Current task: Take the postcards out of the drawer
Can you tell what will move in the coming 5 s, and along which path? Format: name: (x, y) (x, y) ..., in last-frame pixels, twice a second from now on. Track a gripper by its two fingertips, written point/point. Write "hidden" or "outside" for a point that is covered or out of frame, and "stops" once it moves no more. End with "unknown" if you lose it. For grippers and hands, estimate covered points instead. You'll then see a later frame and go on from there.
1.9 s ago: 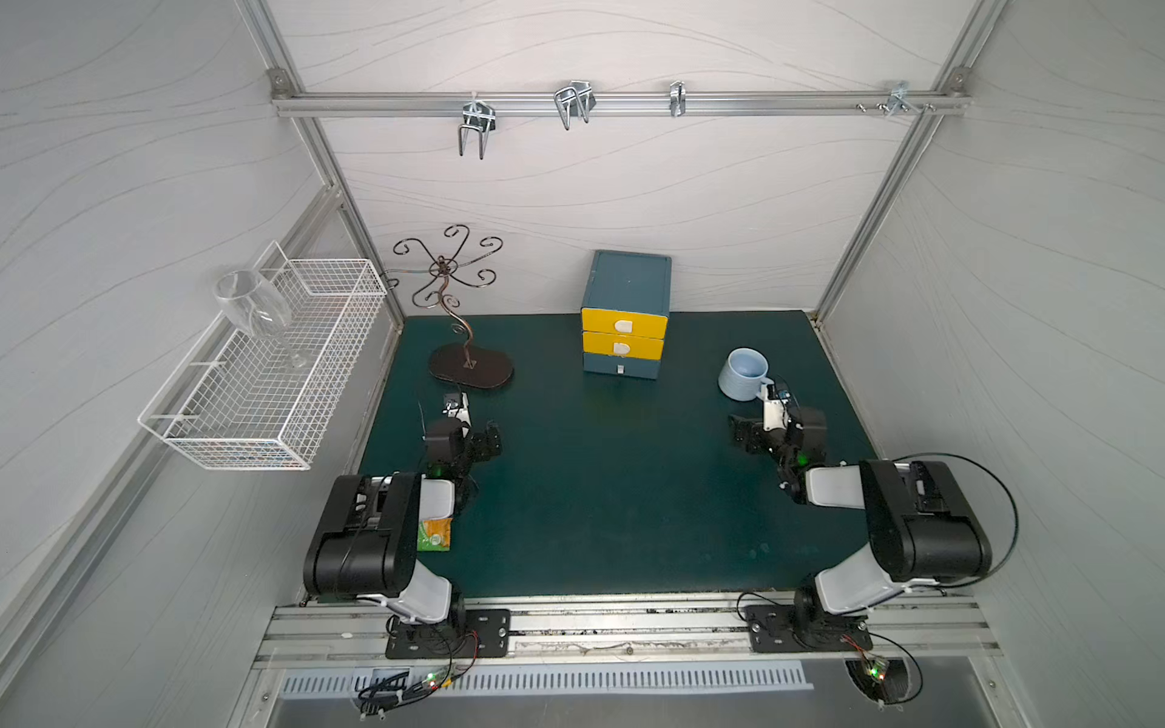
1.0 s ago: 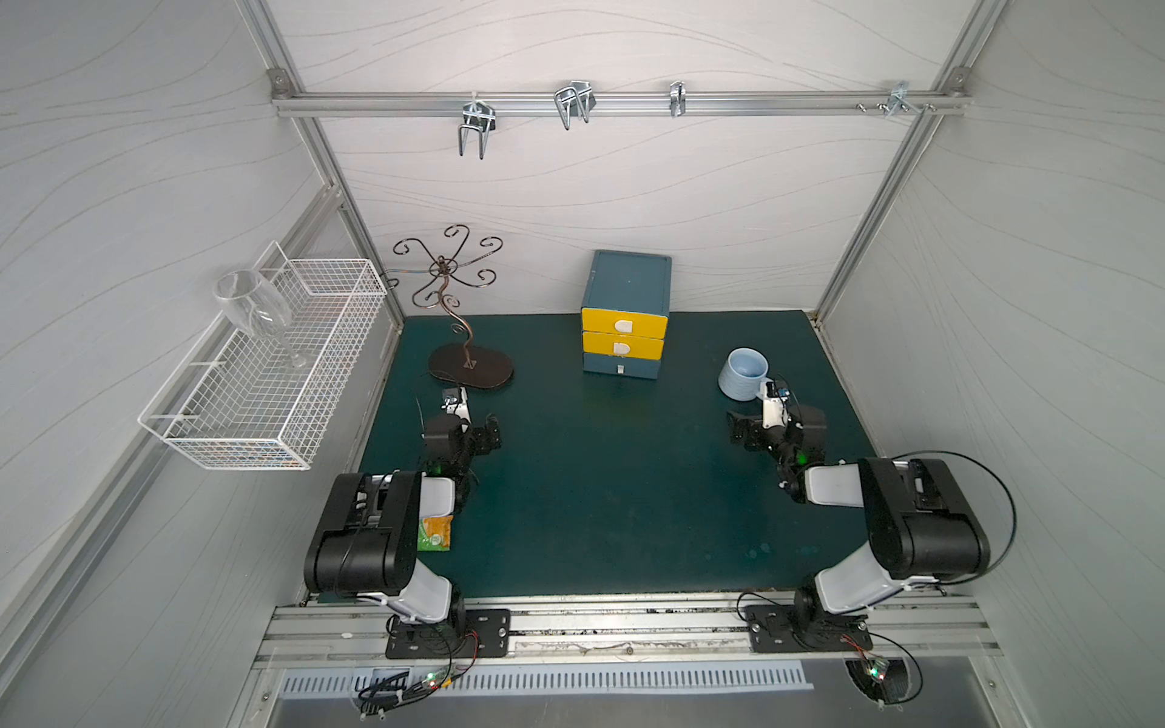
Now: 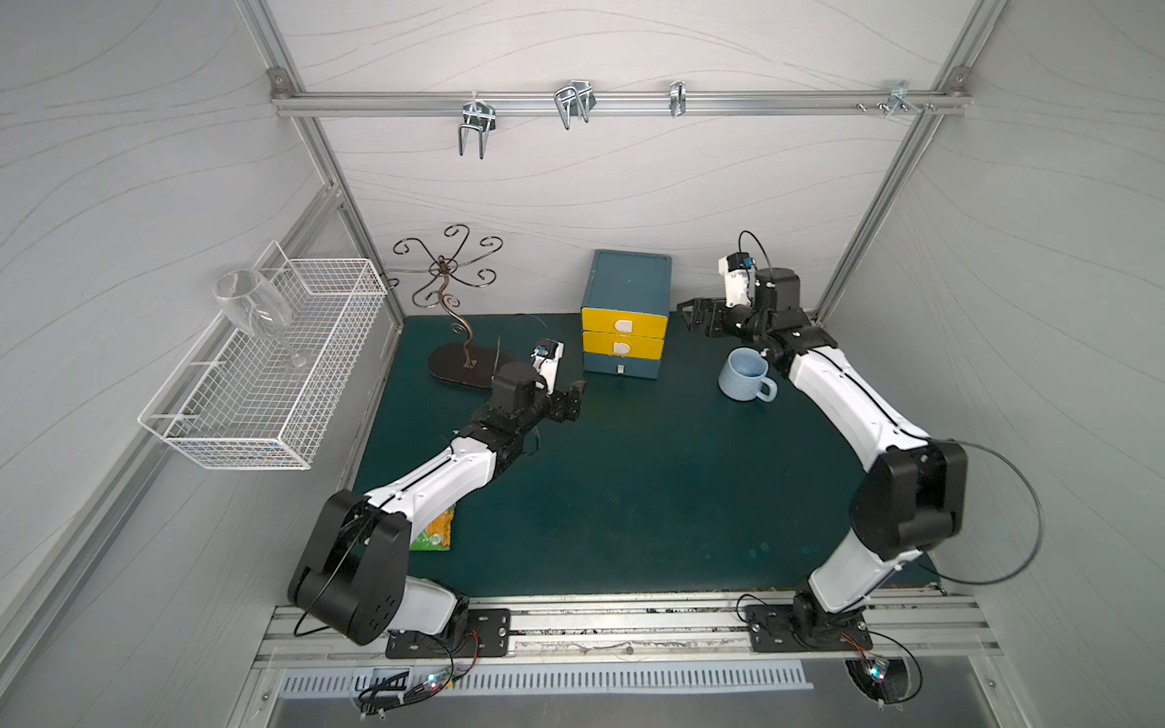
robot's left gripper: (541, 372)/(579, 384) (576, 350)/(613, 364) (598, 335)/(637, 347) (591, 344)/(627, 335) (604, 346)/(616, 319) (622, 343)/(626, 316) (624, 340)/(631, 315) (623, 343)/(630, 320) (623, 342)/(630, 320) (625, 336)/(631, 316) (627, 331)/(630, 318)
robot's right gripper: (680, 309)/(716, 308) (655, 293)/(688, 298) (652, 304)/(686, 310) stops

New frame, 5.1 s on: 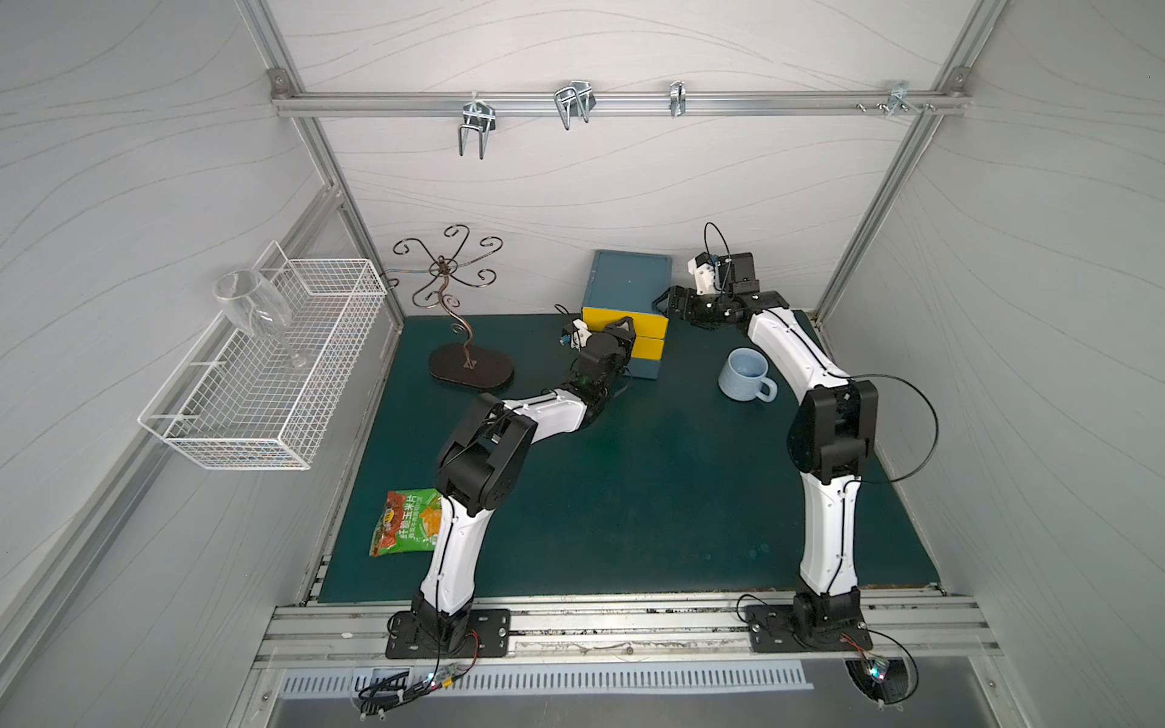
yellow drawer with white handle: (624, 320) (621, 331) (619, 343) stops
robot's left gripper: (627, 330)/(629, 319) (624, 341)/(626, 331) (617, 369)/(620, 357) (613, 379)/(616, 366) (619, 387)/(622, 373) (614, 396)/(621, 372) (600, 387)/(612, 362) (566, 338)/(595, 322) (598, 330)/(630, 327) (602, 335)/(636, 336) (599, 339)/(634, 344)
robot's right gripper: (655, 306)/(683, 314) (655, 306)/(682, 314) (655, 306)/(683, 314) (656, 306)/(684, 315) (656, 306)/(683, 315) (655, 307)/(684, 316) (670, 299)/(702, 309) (661, 312)/(695, 318) (658, 336)/(677, 338) (653, 351)/(663, 351) (654, 353)/(661, 354)

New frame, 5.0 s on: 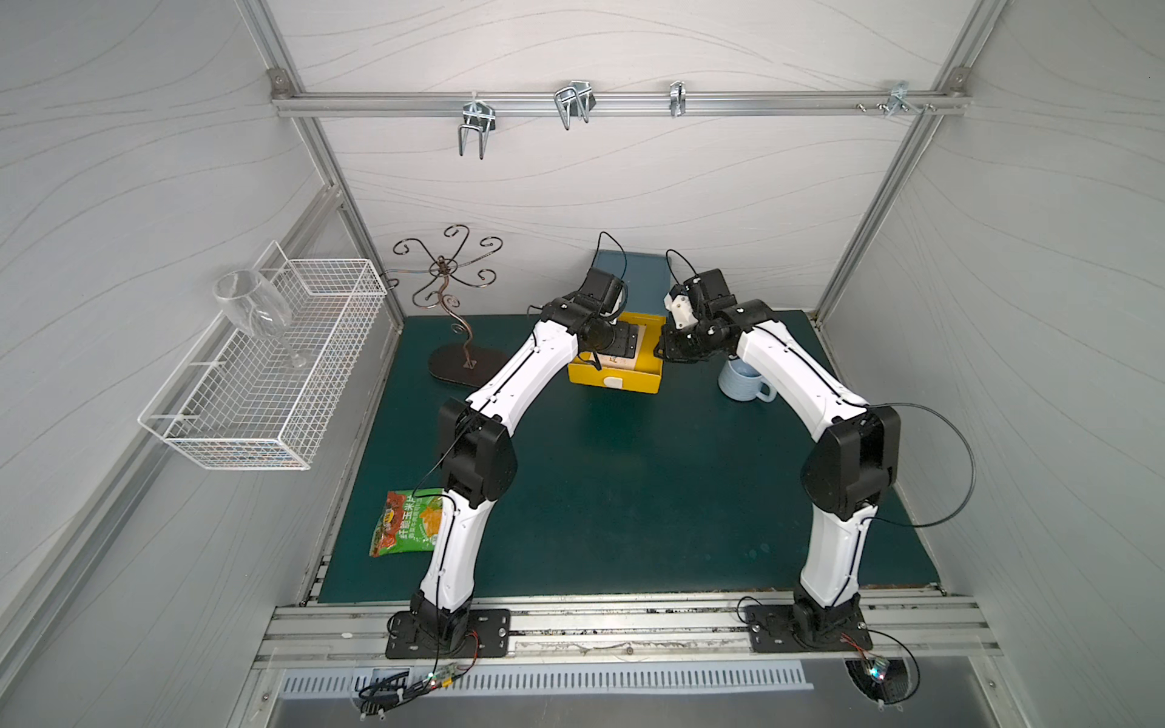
robot's left gripper: (599, 339)/(634, 344) (600, 346)/(636, 352) (616, 351)/(651, 354) (603, 335)/(642, 337) (603, 345)/(641, 347) (614, 346)/(650, 347) (619, 342)/(654, 338) (619, 342)/(649, 333) (621, 337)/(647, 325) (621, 336)/(646, 319) (621, 336)/(642, 314)

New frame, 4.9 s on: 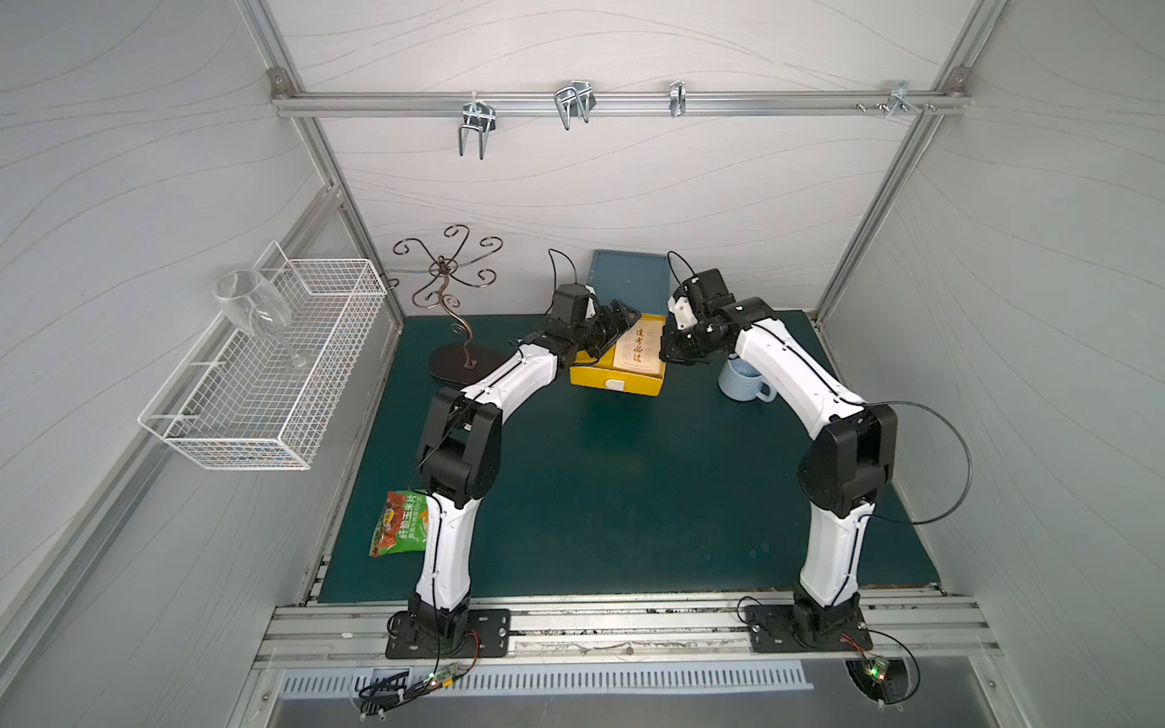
beige postcard with calligraphy: (639, 346) (635, 346) (635, 346) (635, 346) (635, 347) (634, 342) (629, 353) (632, 352) (625, 393) (628, 426) (625, 443)
robot's left gripper: (621, 336)/(643, 315) (633, 336)/(648, 316) (633, 336)/(644, 323) (629, 336)/(636, 329) (629, 333)/(629, 333) (624, 326)/(624, 326) (622, 336)/(622, 336) (630, 328)/(631, 328) (625, 367)/(625, 366) (628, 408)/(628, 408) (621, 418)/(621, 418)
robot's right gripper: (659, 357)/(660, 357) (656, 355)/(657, 355) (651, 354)/(656, 355) (645, 357)/(656, 358) (640, 352)/(659, 354) (641, 336)/(678, 340) (684, 322)/(706, 335) (674, 343)/(683, 355) (648, 397)/(658, 401) (647, 416)/(652, 417) (636, 430)/(637, 430)

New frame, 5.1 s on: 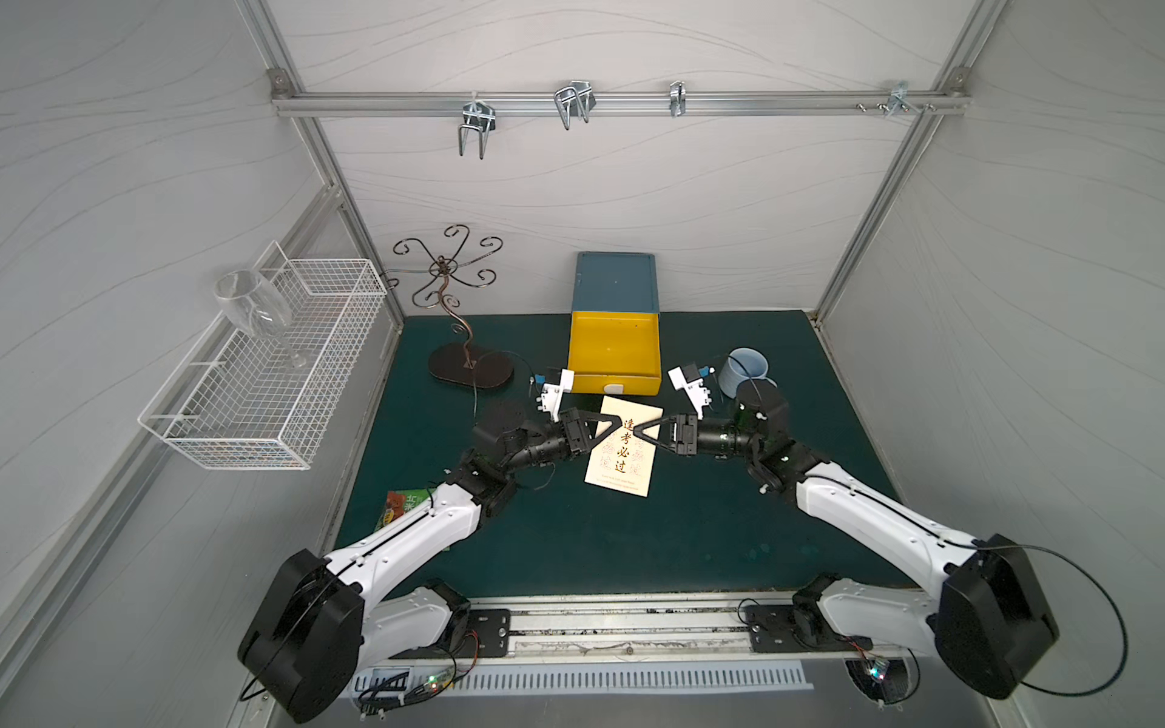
beige postcard with calligraphy: (624, 446) (615, 462) (579, 497) (555, 514) (537, 528) stops
robot's left gripper: (620, 421)/(620, 421) (580, 435)/(590, 425) (495, 438)/(521, 422) (476, 441)/(505, 423) (475, 445)/(506, 427) (476, 447)/(506, 429) (477, 448)/(508, 430) (488, 442)/(517, 425) (519, 435)/(544, 420) (556, 422)/(581, 410) (572, 400)/(598, 390)
robot's right gripper: (634, 432)/(634, 433) (624, 449)/(624, 449) (582, 484)/(583, 484) (549, 513)/(550, 513) (550, 511)/(551, 511) (547, 503)/(560, 504) (549, 500)/(568, 500) (562, 482)/(585, 478) (620, 396)/(641, 394) (667, 316)/(688, 321) (650, 296)/(670, 301)

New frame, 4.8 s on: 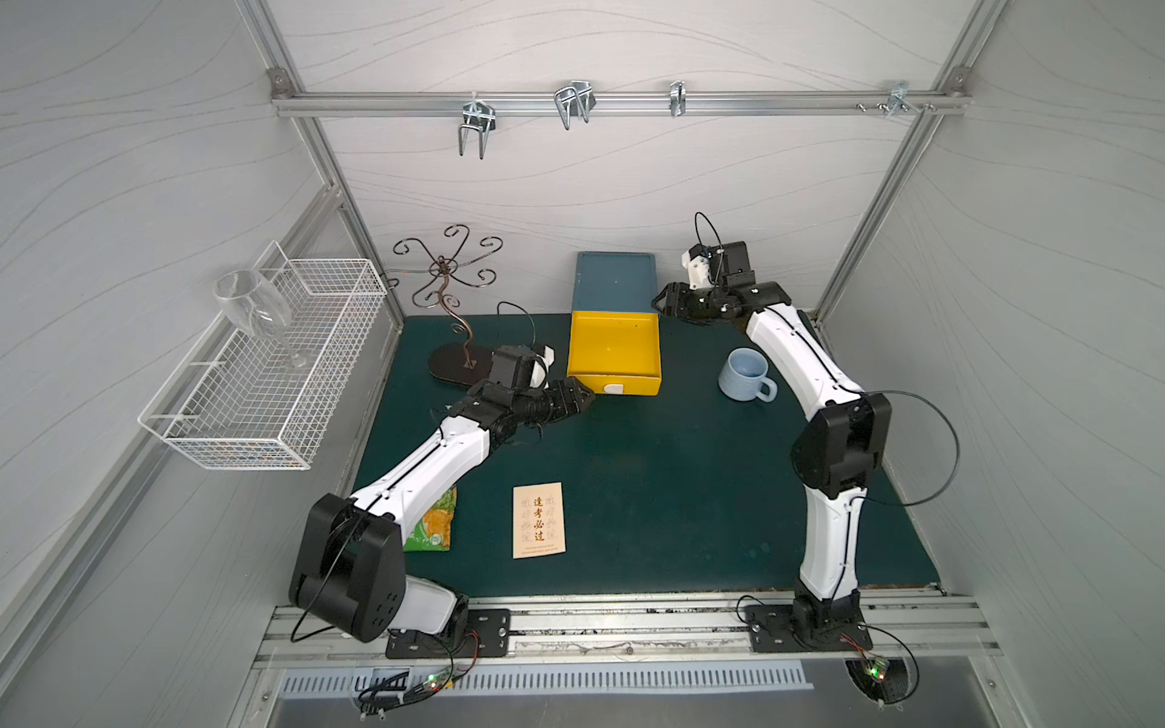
yellow drawer with white handle: (613, 353) (614, 351) (615, 349) (614, 342) (613, 340) (613, 339) (619, 328) (621, 320) stops
robot's left gripper: (567, 405)/(593, 395) (576, 398)/(601, 388) (581, 386)/(607, 377) (582, 373)/(608, 364) (582, 373)/(609, 363) (584, 371)/(610, 360) (592, 353)/(618, 342) (597, 329)/(623, 318) (599, 321)/(628, 309) (600, 322)/(629, 311) (593, 332)/(619, 314)

